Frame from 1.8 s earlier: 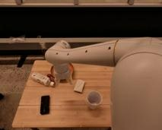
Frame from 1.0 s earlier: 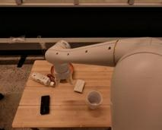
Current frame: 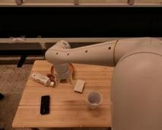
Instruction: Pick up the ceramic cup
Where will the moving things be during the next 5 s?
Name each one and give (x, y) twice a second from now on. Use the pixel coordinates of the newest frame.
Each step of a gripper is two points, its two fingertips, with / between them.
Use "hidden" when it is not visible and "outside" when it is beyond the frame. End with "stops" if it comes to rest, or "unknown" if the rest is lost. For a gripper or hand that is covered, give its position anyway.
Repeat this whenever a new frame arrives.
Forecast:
robot's right gripper: (57, 86)/(72, 84) (57, 86)/(72, 84) (57, 86)/(72, 84) (57, 86)/(72, 84) (57, 86)/(72, 84) (62, 87)/(78, 86) (73, 89)/(89, 89) (79, 92)/(95, 94) (79, 96)/(95, 98) (83, 99)/(91, 101) (88, 98)/(89, 98)

